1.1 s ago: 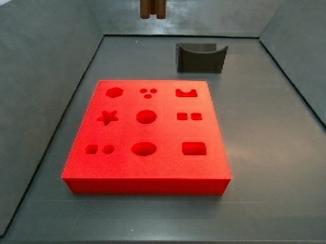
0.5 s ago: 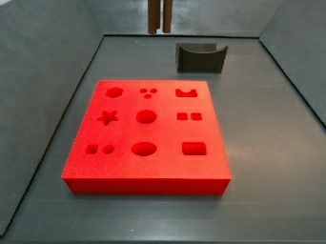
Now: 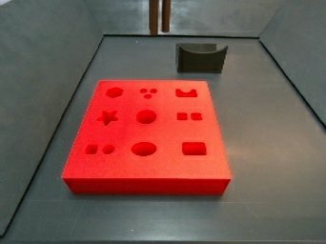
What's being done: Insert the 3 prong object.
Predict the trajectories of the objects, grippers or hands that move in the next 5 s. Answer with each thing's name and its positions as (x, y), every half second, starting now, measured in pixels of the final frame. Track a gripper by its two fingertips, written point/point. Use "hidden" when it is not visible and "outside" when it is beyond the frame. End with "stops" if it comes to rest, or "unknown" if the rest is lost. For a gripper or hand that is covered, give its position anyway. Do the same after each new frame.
brown three-prong peg: (160, 6) (154, 11) (154, 28) (155, 42) (157, 53) (155, 58) (151, 60) (151, 64) (151, 68) (152, 73) (152, 79)
gripper: outside outside (161, 14)/(148, 20) (162, 28)/(150, 35) (164, 42)/(152, 50) (164, 52)/(152, 60) (157, 48)/(144, 56) (157, 52)/(144, 60) (158, 56)/(145, 64) (157, 56)/(145, 64) (154, 62)/(141, 70)

